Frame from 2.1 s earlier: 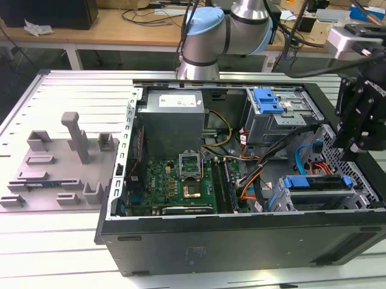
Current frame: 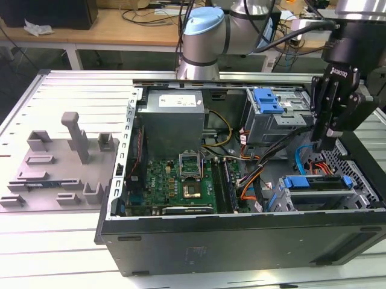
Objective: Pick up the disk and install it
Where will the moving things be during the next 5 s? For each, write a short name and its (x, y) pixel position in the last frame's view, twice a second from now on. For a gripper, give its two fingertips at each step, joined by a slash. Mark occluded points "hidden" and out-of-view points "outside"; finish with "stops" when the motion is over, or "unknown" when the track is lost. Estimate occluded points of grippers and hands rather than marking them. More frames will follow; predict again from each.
gripper: (316, 141)/(323, 148) (314, 141)/(321, 149) (315, 142)/(319, 146) (315, 143)/(318, 146) (317, 146)/(320, 149) (317, 148)/(320, 151) (321, 156)/(323, 158) (325, 160)/(327, 162) (323, 159)/(324, 161) stops

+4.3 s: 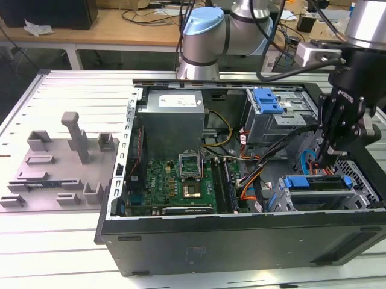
gripper: (322, 160)/(324, 162) (322, 160)/(323, 163) (321, 159)/(322, 162) (321, 161)/(322, 163) (319, 160)/(320, 163) (320, 163)/(322, 166) (322, 166)/(324, 169) stops

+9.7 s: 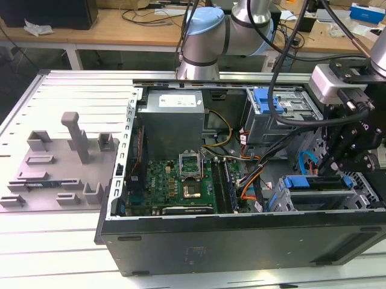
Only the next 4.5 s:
gripper: (323, 168)/(325, 171) (323, 169)/(325, 172) (323, 170)/(325, 173) (323, 171)/(325, 174) (323, 172)/(325, 175) (322, 173)/(324, 176) (321, 175)/(323, 178) (325, 163)/(331, 173) (332, 156)/(334, 161) (333, 157)/(333, 158)

